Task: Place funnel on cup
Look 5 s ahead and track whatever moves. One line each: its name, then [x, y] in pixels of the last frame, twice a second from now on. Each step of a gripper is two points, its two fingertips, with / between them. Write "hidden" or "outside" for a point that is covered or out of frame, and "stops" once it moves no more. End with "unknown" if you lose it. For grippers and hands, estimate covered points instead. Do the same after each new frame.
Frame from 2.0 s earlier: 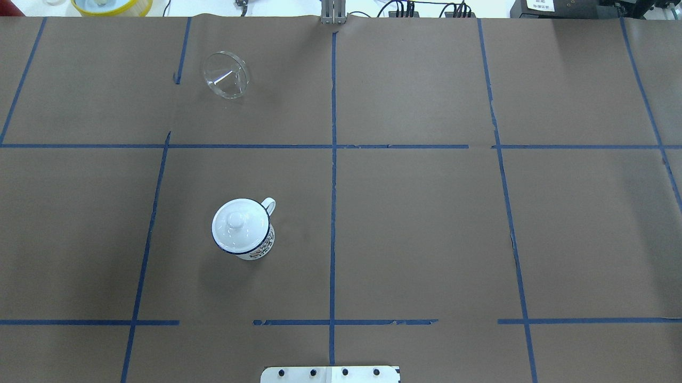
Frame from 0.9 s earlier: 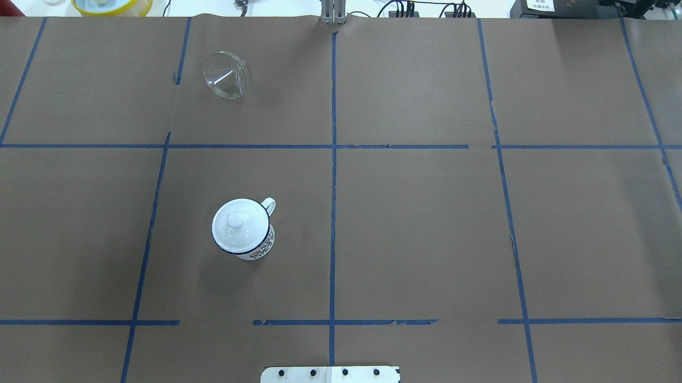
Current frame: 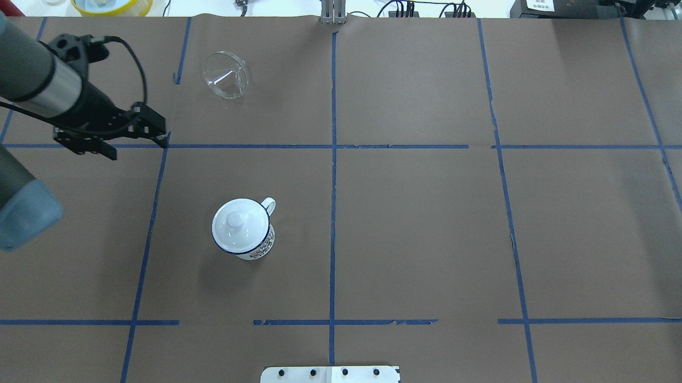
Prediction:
white mug lid: [240, 224] [240, 224] [240, 224] [240, 224] [240, 224] [240, 224] [239, 222] [211, 189] [172, 144] [163, 153] [165, 169]
robot's left gripper: [115, 155]/[162, 145] [183, 199]/[230, 187] [206, 230]/[250, 219] [218, 231]/[251, 223] [222, 230]/[252, 221] [224, 226]/[248, 219] [228, 223]/[245, 218] [206, 172]/[225, 165] [158, 142]/[177, 136] [147, 153]/[164, 149] [154, 164]/[170, 160]

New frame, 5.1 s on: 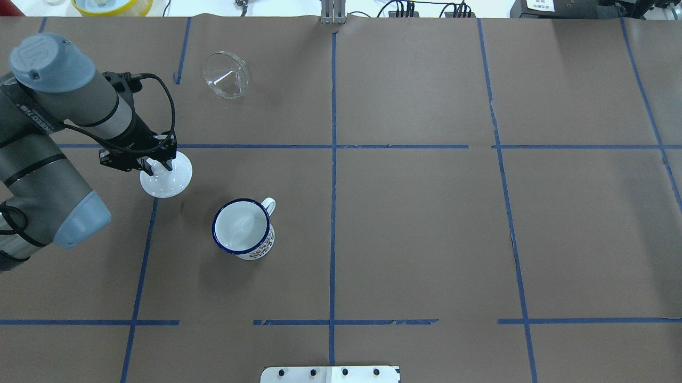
white mug lid: [166, 173] [175, 200] [178, 213] stops
robot's left gripper: [154, 172]/[170, 168] [162, 200]/[178, 196] [167, 211]/[182, 207] [164, 213]/[181, 209] [151, 210]/[191, 198] [149, 167]/[187, 145] [175, 115]/[194, 81] [202, 78]/[208, 38] [220, 72]/[220, 32] [220, 71]/[219, 33] [219, 66]/[218, 36]

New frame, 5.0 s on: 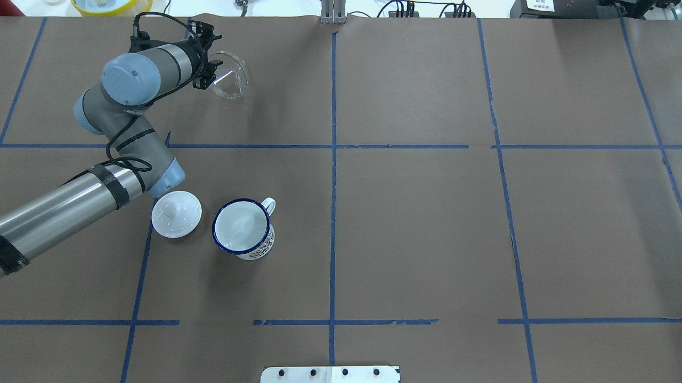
clear glass funnel: [227, 76] [232, 62] [238, 49] [248, 61] [247, 115] [238, 185] [230, 207] [230, 221] [233, 227] stops
robot's left gripper: [219, 66]/[218, 36] [224, 49]/[224, 47] [233, 27]/[233, 26] [251, 34]/[251, 32] [258, 88]/[258, 86] [254, 162]/[255, 161] [246, 181]/[248, 179] [248, 200]/[249, 199] [252, 206]/[253, 205] stops

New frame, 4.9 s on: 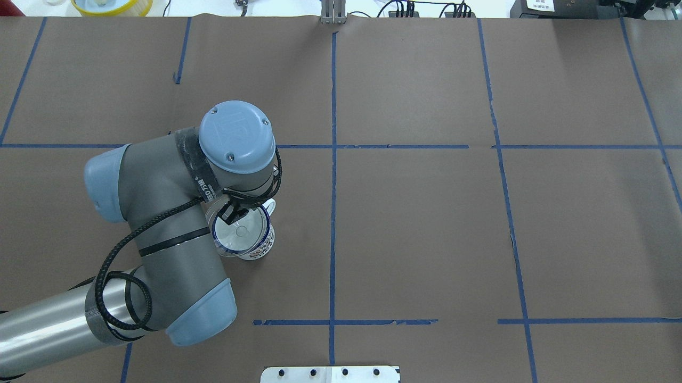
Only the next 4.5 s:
robot's left gripper: [253, 206]/[254, 205] [254, 206]/[256, 205] [256, 205]/[258, 204] [245, 213]/[274, 191] [197, 165]/[241, 143] [76, 99]/[129, 90] outside outside outside outside

